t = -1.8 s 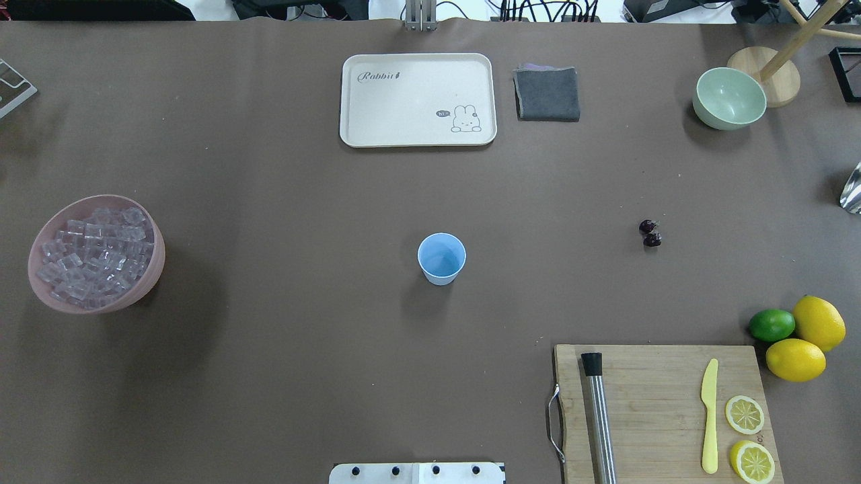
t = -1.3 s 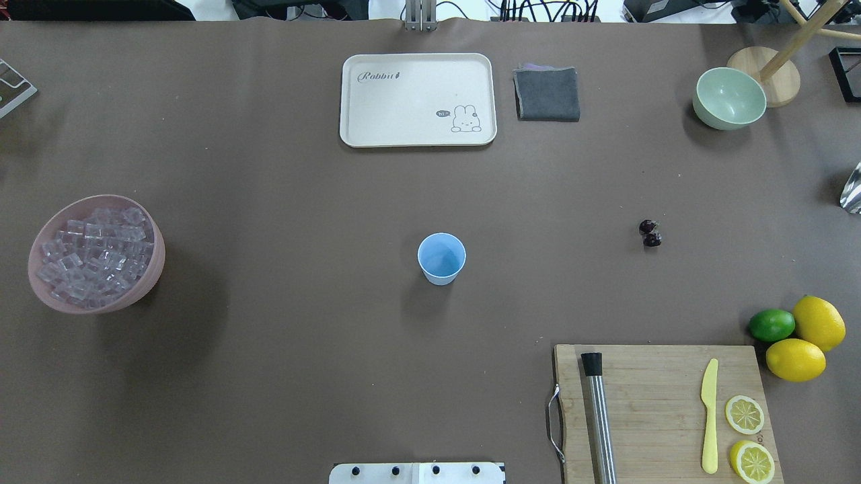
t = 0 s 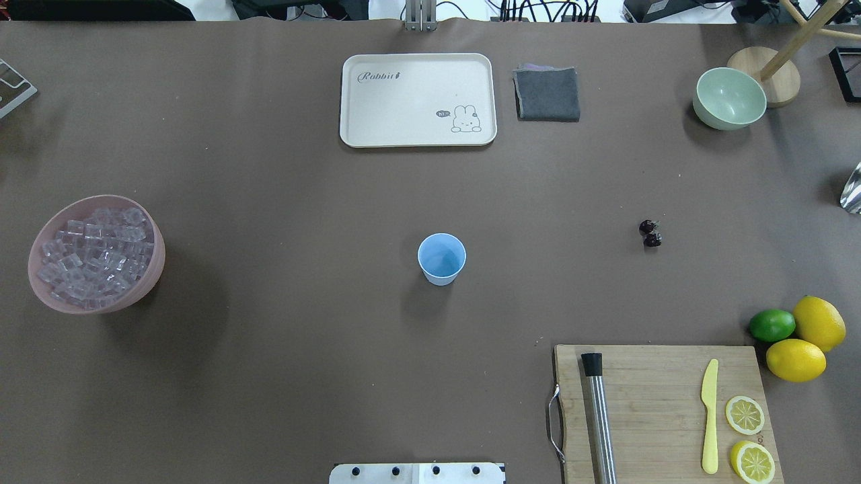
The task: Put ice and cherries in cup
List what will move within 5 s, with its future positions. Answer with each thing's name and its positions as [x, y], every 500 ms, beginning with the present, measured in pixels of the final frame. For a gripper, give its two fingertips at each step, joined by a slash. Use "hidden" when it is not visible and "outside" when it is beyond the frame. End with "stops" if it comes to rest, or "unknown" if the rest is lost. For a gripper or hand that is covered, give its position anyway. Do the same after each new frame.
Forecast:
clear ice cube: [71, 263] [71, 263] [71, 263] [70, 264] [67, 265] [63, 266] [64, 265] [65, 263] [68, 262] [71, 257] [114, 225]
robot's left gripper: outside [37, 174]/[72, 214] [24, 231]/[49, 277] [51, 249]/[76, 293] [41, 254]/[68, 297] [44, 250]/[71, 291] [51, 251]/[76, 286] [60, 257]/[75, 278] [63, 257]/[77, 277] [64, 255]/[78, 276] [102, 224]/[119, 239]

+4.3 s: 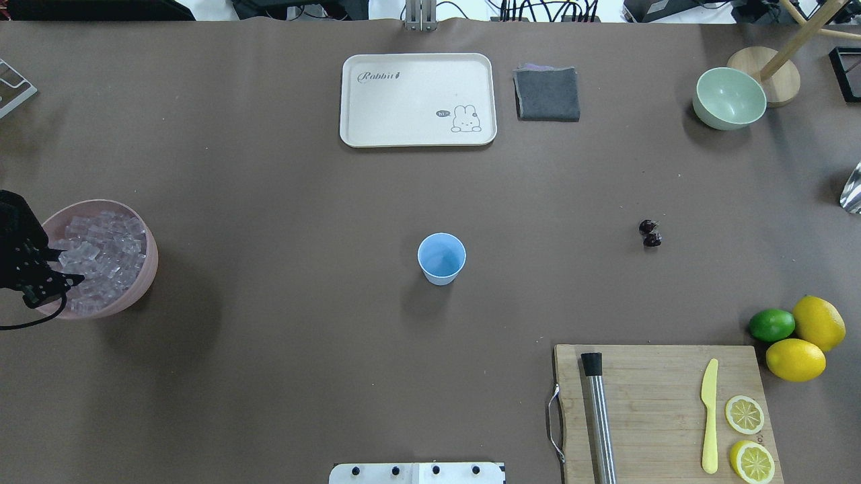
clear ice cube: [70, 262] [87, 240] [174, 192] [302, 187] [393, 231] [433, 253] [430, 245] [433, 239] [439, 251] [443, 260] [444, 261]
robot's left gripper: [66, 257]/[79, 278] [79, 238]/[95, 256] [168, 193]/[187, 201] [303, 196]/[324, 197] [402, 240]/[425, 240] [431, 262]/[455, 263] [428, 253]/[451, 254] [430, 245]/[453, 245] [428, 244]/[461, 245] [402, 237]/[450, 240] [298, 219]/[345, 230]

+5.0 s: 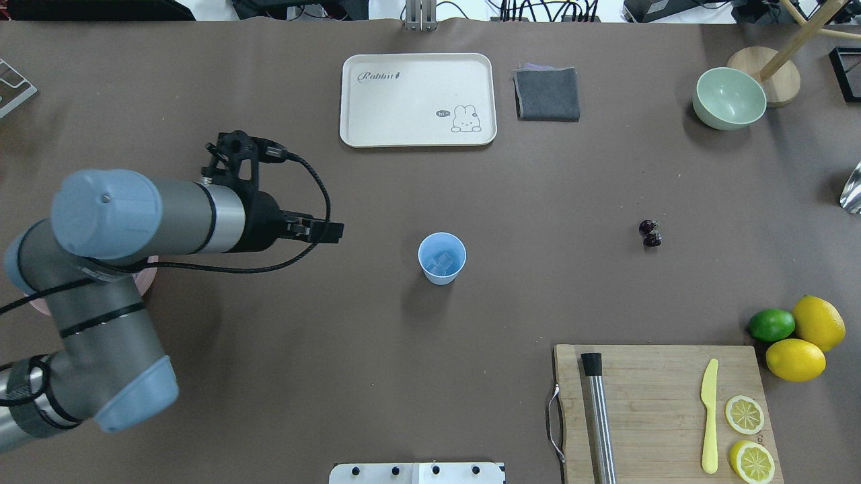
robot's left gripper: [285, 217]/[332, 228] [136, 194]/[179, 214] [71, 226]/[107, 258] [87, 233]/[116, 266] [91, 241]/[110, 266] [72, 245]/[89, 271] [77, 241]/[93, 265] [82, 242]/[95, 262] [82, 244]/[94, 262] [70, 237]/[86, 262] [44, 236]/[57, 262]

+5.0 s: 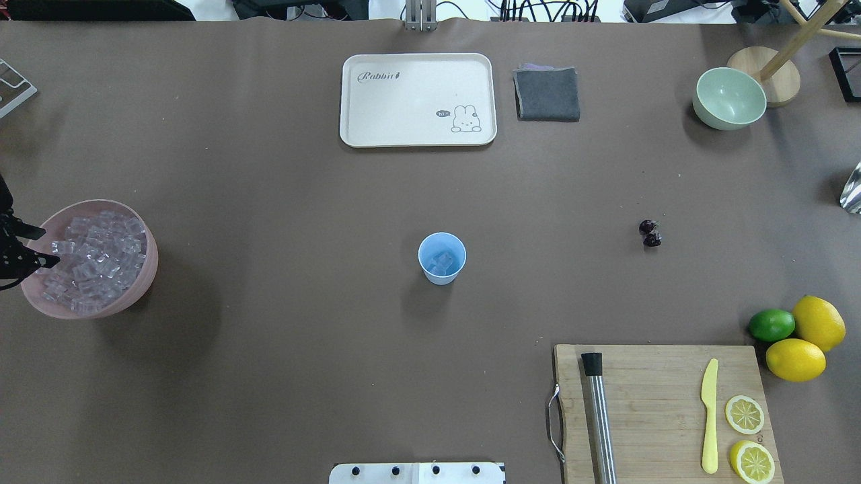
clear ice cube: [48, 269] [48, 269] [48, 269] hidden [48, 266] [41, 271] [41, 272] [47, 271] [50, 269] [52, 266] [91, 243]
robot's left gripper: [42, 236]/[55, 262] [33, 233]/[46, 256] [40, 236]/[52, 259] [51, 241]/[61, 266] [53, 247]/[62, 273] [33, 257]/[42, 285] [35, 258]/[45, 285] [46, 259]/[55, 285] [51, 265]/[55, 276] [55, 261]/[59, 272] [93, 236]/[99, 246]

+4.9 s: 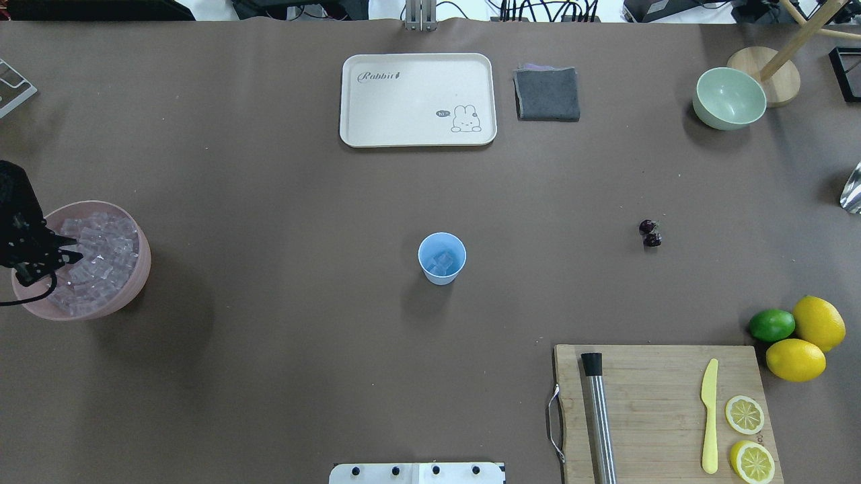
clear ice cube: [69, 251] [183, 208] [341, 227] [418, 263] [442, 262] [438, 252] [436, 253] [435, 258] stops
robot's left gripper: [78, 244]/[83, 255] [186, 195]/[194, 200] [347, 213]/[358, 214] [418, 253]/[430, 254] [441, 254]/[453, 254] [428, 238]/[440, 238] [424, 240]/[441, 240] [394, 233]/[443, 234] [277, 189]/[327, 198] [66, 117]/[117, 138] outside
robot's right gripper: outside outside outside outside outside outside outside outside [815, 142]/outside [675, 138]/[728, 150] [635, 181]/[688, 188]

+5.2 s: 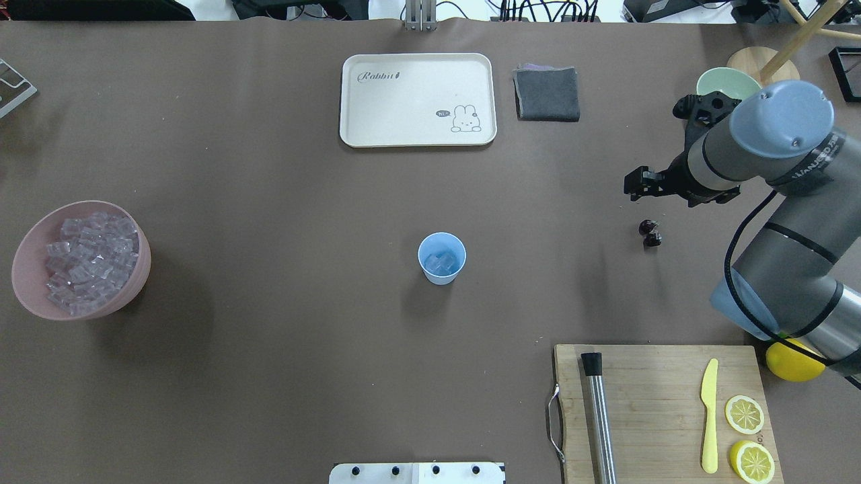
pair of dark cherries: [650, 233] [650, 233] [650, 233] [648, 229] [639, 211] [596, 191] [532, 192] [483, 229] [441, 260] stops
robot's right gripper: [633, 196]/[685, 202] [637, 227]/[680, 229] [644, 232]/[672, 232] [648, 228]/[668, 228] [656, 215]/[657, 215] [613, 172]/[615, 172] [508, 185]/[510, 186] [452, 241]/[453, 241] [444, 250]/[459, 250] [464, 203]/[518, 209] [593, 131]/[649, 133]

